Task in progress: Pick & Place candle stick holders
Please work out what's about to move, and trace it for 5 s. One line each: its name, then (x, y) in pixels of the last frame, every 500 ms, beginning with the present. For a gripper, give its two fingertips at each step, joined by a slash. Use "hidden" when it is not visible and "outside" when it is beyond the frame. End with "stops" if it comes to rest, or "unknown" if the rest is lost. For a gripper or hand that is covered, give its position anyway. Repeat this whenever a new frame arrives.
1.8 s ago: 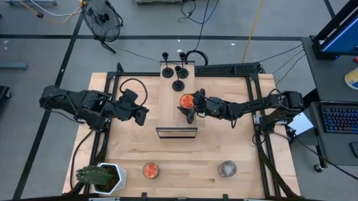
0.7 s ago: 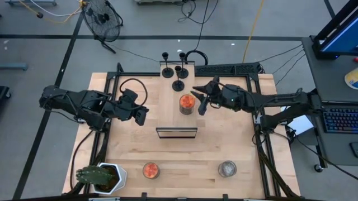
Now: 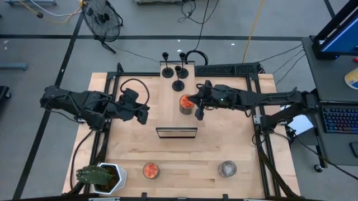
robot's left gripper: (148, 106)/(150, 108) (149, 107)/(152, 109) (150, 107)/(152, 109) (150, 107)/(152, 109) (150, 107)/(152, 109) (150, 107)/(152, 109) (150, 113)/(152, 115) (155, 144)/(156, 147) (147, 159)/(150, 162) (147, 160)/(150, 162) (144, 158)/(151, 164)
robot's right gripper: (187, 97)/(187, 97) (186, 98)/(186, 98) (185, 96)/(185, 96) (186, 96)/(186, 96) (186, 97)/(186, 96) (186, 93)/(186, 93) (202, 104)/(202, 104) (216, 119)/(216, 119) (220, 122)/(220, 122) (221, 125)/(221, 121) (224, 124)/(224, 118)

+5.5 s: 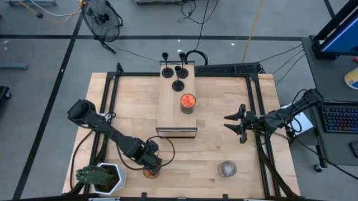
orange candle in glass jar: (151, 170) (154, 170) (156, 167) (153, 139) (157, 111) (163, 104) (167, 103) stops
robot's left gripper: (146, 160)/(149, 164) (148, 164)/(149, 164) (150, 160)/(150, 160) (144, 134)/(144, 134) (148, 105)/(148, 105) (157, 97)/(157, 97) (160, 97)/(160, 97) (162, 97)/(162, 97) (161, 96)/(163, 97) (161, 94)/(165, 96) (151, 96)/(155, 98)

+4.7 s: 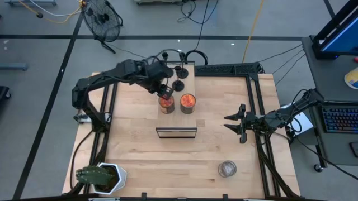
robot's left gripper: (161, 90)/(166, 93) (150, 104)/(153, 105) (162, 118)/(162, 119) (161, 131)/(162, 132) (157, 133)/(157, 133) (146, 130)/(147, 131) stops
robot's right gripper: (224, 124)/(224, 118) (224, 124)/(224, 118) (225, 124)/(225, 119) (232, 133)/(229, 127) (223, 144)/(222, 137) (225, 157)/(224, 150) (235, 164)/(236, 158) (232, 164)/(234, 159) (232, 163)/(234, 158) (231, 163)/(232, 161) (231, 162)/(231, 162)

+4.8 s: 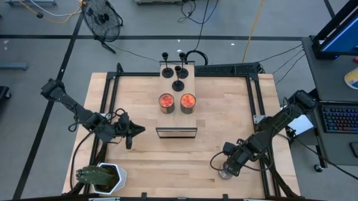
gray candle in glass jar: (227, 171) (218, 163) (210, 154) (199, 143) (182, 125) (180, 122) (178, 119) stops
robot's right gripper: (231, 162)/(231, 162) (232, 161)/(232, 161) (224, 150)/(224, 150) (205, 134)/(205, 134) (185, 113)/(185, 113) (182, 106)/(182, 106) (180, 107)/(180, 107) (180, 107)/(180, 107) (177, 107)/(177, 107) (177, 107)/(177, 106) (197, 110)/(197, 110)

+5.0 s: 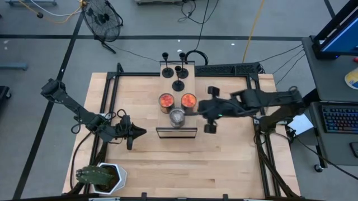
robot's left gripper: (147, 131)/(147, 133) (148, 129)/(148, 130) (150, 127)/(150, 129) (141, 126)/(140, 127) (137, 122)/(137, 124) stops
robot's right gripper: (197, 110)/(197, 110) (214, 114)/(214, 114) (224, 113)/(224, 113) (223, 121)/(223, 121) (228, 120)/(228, 120) (228, 124)/(228, 124) (224, 128)/(224, 128) stops

